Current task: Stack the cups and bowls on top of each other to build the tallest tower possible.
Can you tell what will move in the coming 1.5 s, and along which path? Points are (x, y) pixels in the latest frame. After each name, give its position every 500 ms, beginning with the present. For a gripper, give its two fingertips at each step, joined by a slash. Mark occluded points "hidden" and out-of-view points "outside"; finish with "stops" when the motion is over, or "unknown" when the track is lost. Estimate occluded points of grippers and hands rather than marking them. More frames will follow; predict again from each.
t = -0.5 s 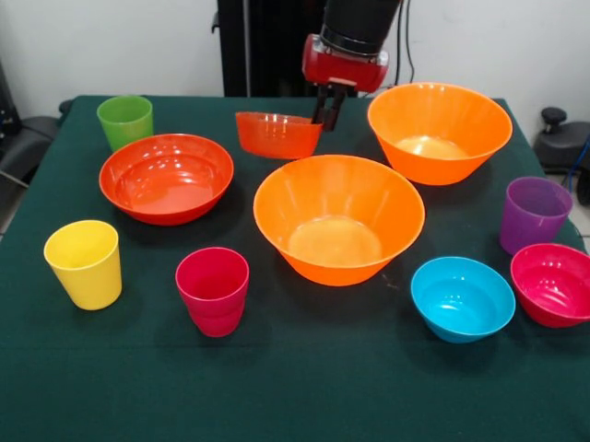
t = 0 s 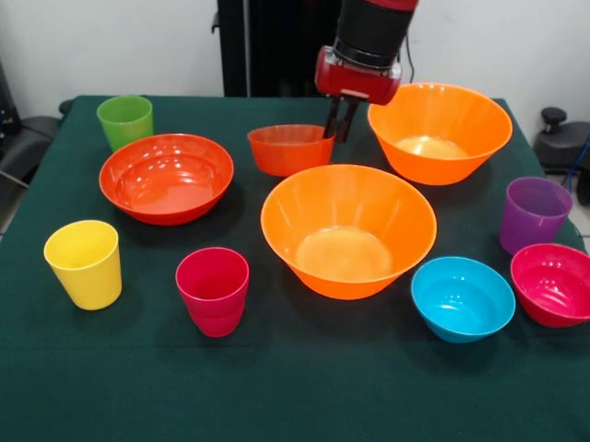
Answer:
small translucent red bowl: (291, 150) (309, 150) (318, 142) (316, 141)
gripper: (339, 142)/(339, 142) (357, 137)/(357, 137) (362, 130)/(362, 130) (360, 128)/(360, 128)

